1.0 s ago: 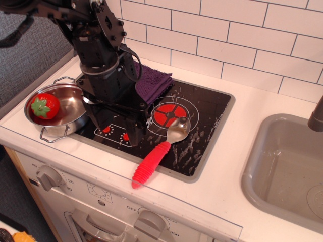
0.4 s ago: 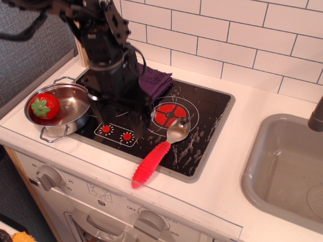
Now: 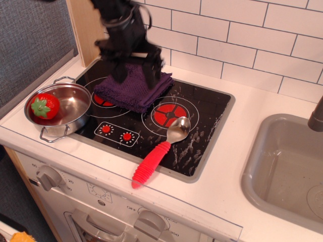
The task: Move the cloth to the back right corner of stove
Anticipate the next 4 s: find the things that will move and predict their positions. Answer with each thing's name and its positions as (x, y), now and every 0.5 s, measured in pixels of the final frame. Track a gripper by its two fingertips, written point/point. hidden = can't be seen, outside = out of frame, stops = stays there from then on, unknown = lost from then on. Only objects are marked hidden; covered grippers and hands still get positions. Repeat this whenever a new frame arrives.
purple folded cloth: (134, 86) (134, 86) (134, 86) (134, 85) (138, 87) (173, 94) (195, 98) stops
black robot gripper: (120, 82)/(152, 88) (120, 70)/(150, 77) (115, 71)/(143, 79) (115, 75)/(143, 83) (124, 81)/(152, 87) (167, 87)/(198, 92) (194, 91)/(226, 96) (177, 86)/(209, 93) (160, 82)/(193, 90)

